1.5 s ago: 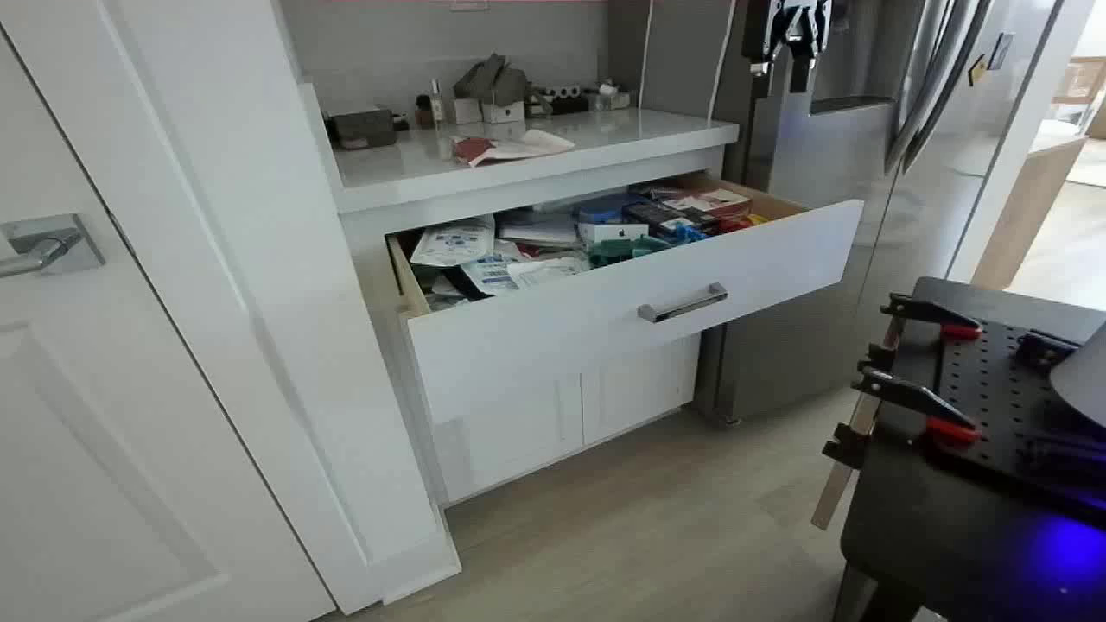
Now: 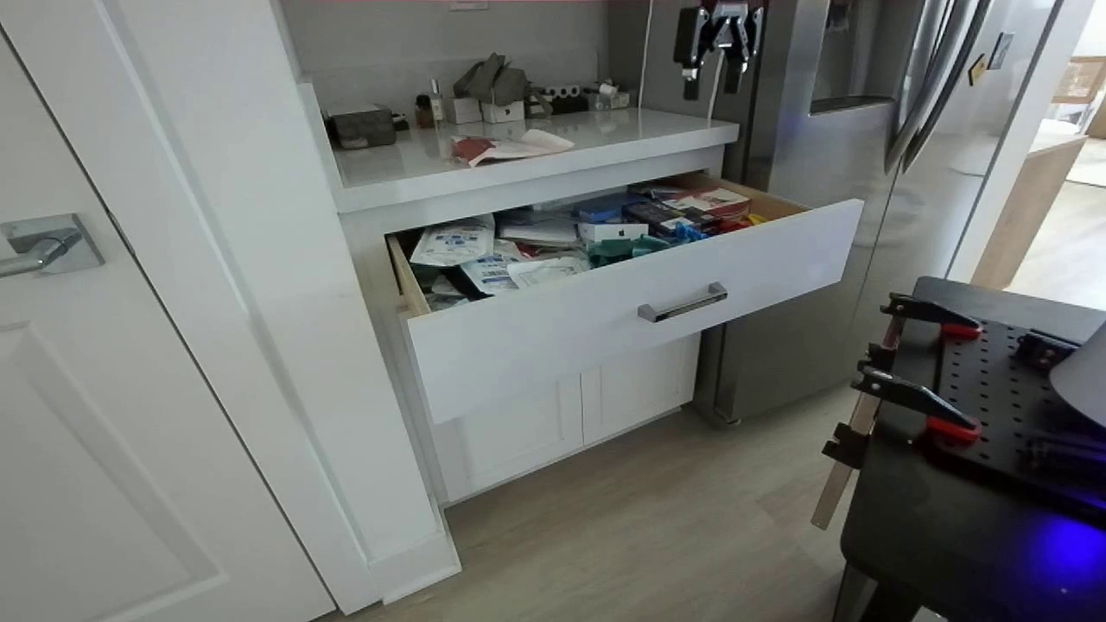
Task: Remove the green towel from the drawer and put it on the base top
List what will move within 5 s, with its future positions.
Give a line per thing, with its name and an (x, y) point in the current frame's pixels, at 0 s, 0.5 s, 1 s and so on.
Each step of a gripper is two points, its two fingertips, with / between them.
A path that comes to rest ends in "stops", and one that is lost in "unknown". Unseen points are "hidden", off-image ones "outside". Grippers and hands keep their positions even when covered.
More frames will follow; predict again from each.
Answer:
gripper: (728, 93)/(692, 99) (687, 122)/(648, 132) (706, 150)/(669, 169) (731, 178)/(697, 201) (735, 193)/(703, 217) (708, 201)/(675, 223) (678, 226)/(644, 243) (665, 241)/(631, 255) (664, 245)/(628, 259) (654, 248)/(635, 255) (643, 248)/(641, 249)

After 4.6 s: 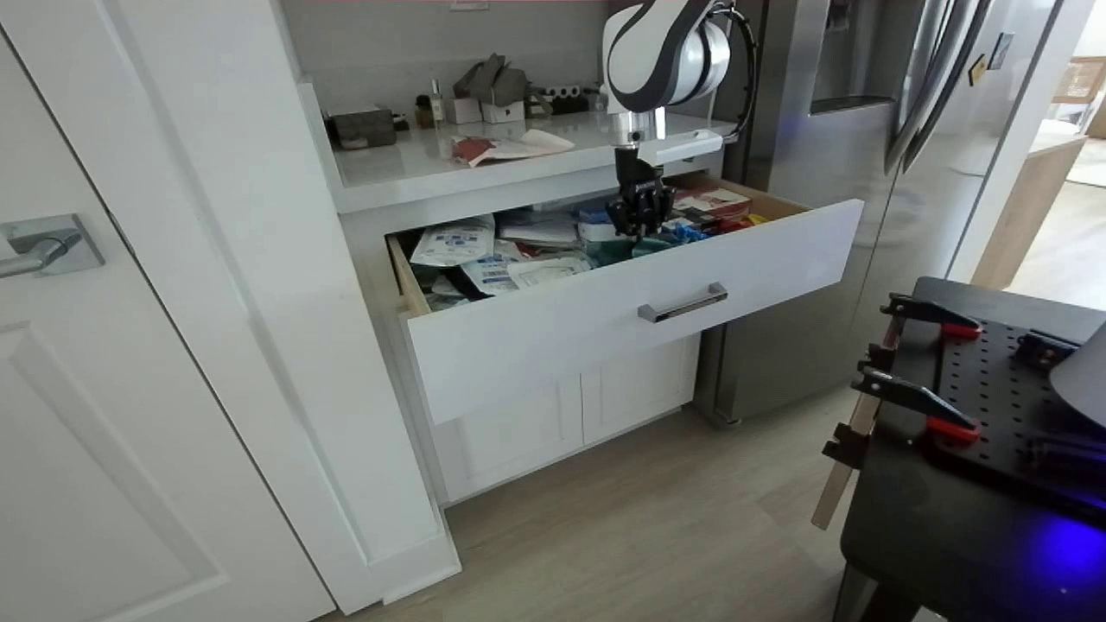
green towel: (627, 256) (629, 252) (631, 220) (598, 161) (577, 107) (559, 55) (558, 34) (565, 27) (569, 51) (569, 102) (569, 126)
gripper: (651, 248)/(637, 254) (642, 246)/(640, 246) (614, 172)/(613, 172) (580, 71)/(578, 71) outside outside outside outside outside outside outside

